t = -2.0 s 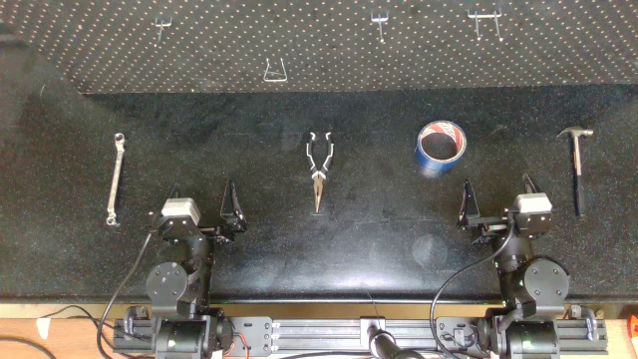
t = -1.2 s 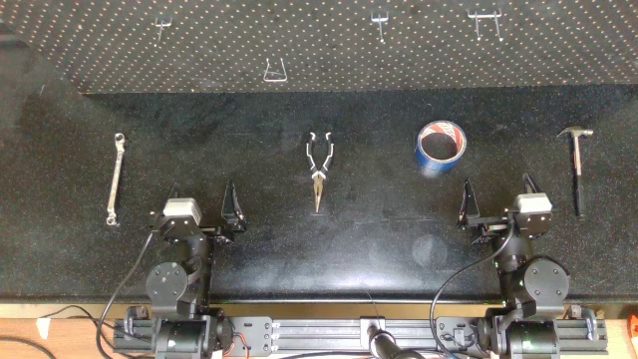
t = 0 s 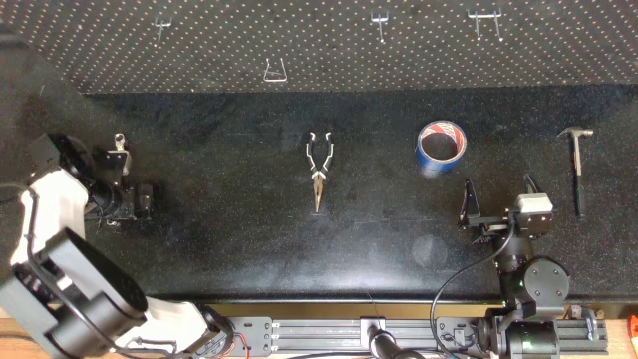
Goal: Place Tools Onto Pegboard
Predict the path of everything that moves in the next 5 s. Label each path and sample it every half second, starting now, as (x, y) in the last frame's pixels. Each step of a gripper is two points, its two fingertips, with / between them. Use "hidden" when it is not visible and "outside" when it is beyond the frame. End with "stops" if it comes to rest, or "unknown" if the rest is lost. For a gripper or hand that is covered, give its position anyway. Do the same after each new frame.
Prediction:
silver ring wrench: (116, 179) (118, 179) (197, 82) (172, 87) (178, 62) (180, 56) stops
left gripper: (108, 191)/(146, 194) (114, 187)/(123, 187) (193, 98)/(201, 98) (171, 100)/(180, 99) (159, 108)/(199, 106) (238, 131)/(282, 130) (300, 149)/(343, 150) (301, 148)/(339, 148) (304, 151)/(336, 151) stops

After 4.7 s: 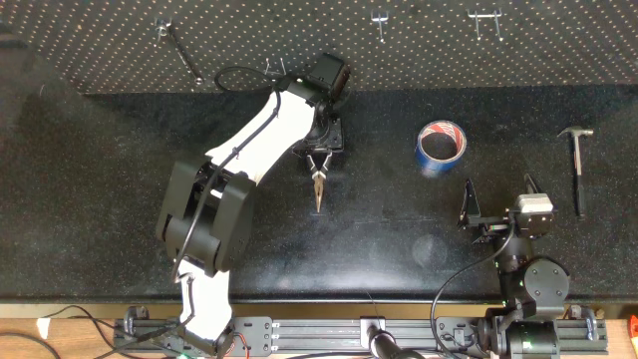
black and white needle-nose pliers: (319, 169) (319, 169) (319, 169) (303, 141) hidden hidden hidden hidden (271, 70) stops
left gripper: (306, 151)/(333, 151) (306, 151)/(333, 151) (307, 151)/(332, 151) (289, 122)/(315, 122) (257, 76)/(283, 76) (252, 61)/(279, 61) (243, 72)/(276, 71) (219, 88)/(261, 86) (195, 104)/(247, 102) (189, 129)/(243, 127) (187, 155)/(242, 155)

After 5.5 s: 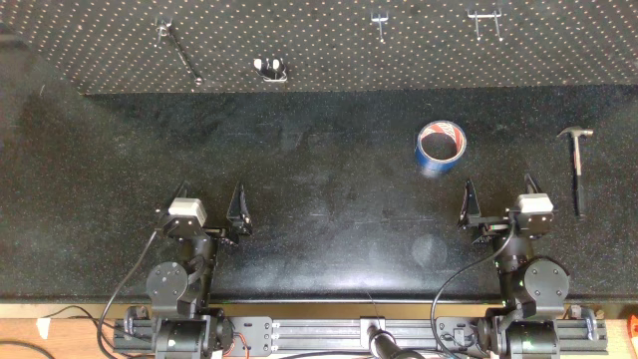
blue tape roll: (440, 147) (440, 147) (440, 147) (431, 133) (392, 46) (379, 33) stops
right gripper: (469, 177)/(526, 174) (440, 165)/(483, 161) (411, 153)/(440, 149) (409, 139)/(417, 138) (369, 60)/(377, 56) (356, 51)/(366, 47) (357, 64)/(377, 57) (420, 105)/(445, 100) (498, 152)/(528, 152) (562, 191)/(593, 194) (568, 194)/(587, 194)

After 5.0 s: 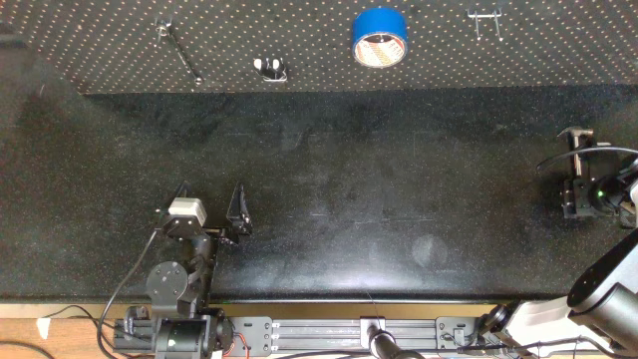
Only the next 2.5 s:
claw hammer with black handle: (577, 168) (572, 126) (537, 59) (492, 51) (487, 47) (482, 44)
right gripper: (568, 194)/(587, 194) (568, 155)/(577, 155) (532, 93)/(541, 93) (487, 101)/(503, 99) (474, 134)/(508, 129) (462, 167)/(513, 159)

